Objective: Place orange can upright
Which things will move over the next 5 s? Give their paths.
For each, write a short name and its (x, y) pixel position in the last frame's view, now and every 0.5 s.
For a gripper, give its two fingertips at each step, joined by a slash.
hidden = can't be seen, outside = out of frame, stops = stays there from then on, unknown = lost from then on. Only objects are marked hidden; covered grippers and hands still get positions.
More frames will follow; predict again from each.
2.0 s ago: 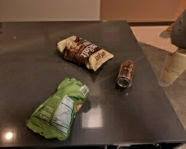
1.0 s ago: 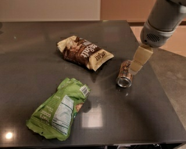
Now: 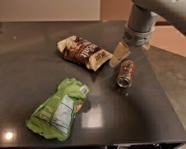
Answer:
orange can: (126, 74) (126, 74) (126, 74) (126, 74) (126, 74) (126, 74) (126, 74) (129, 73) (127, 69) (123, 65) (119, 62)
robot gripper: (112, 66)/(146, 49) (111, 64)/(148, 50) (109, 64)/(148, 51) (109, 63)/(150, 55) (110, 62)/(154, 61) (110, 64)/(154, 68) (114, 69)/(149, 74) (119, 71)/(142, 73) (117, 68)/(135, 68) (112, 64)/(130, 61) (109, 61)/(122, 56)

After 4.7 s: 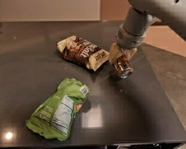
orange can: (121, 64) (119, 61) (117, 58) (117, 58) (117, 59) (117, 60) (119, 63) (122, 66) (124, 68) (126, 70) (127, 71)
robot gripper: (111, 63)/(128, 59) (108, 61)/(121, 55) (106, 60)/(115, 52) (105, 61)/(115, 52) (106, 60)/(115, 52) (107, 61)/(115, 53) (109, 62)/(115, 54) (113, 65)/(119, 57) (116, 68)/(122, 58) (118, 69)/(125, 60) (117, 72)/(128, 59)

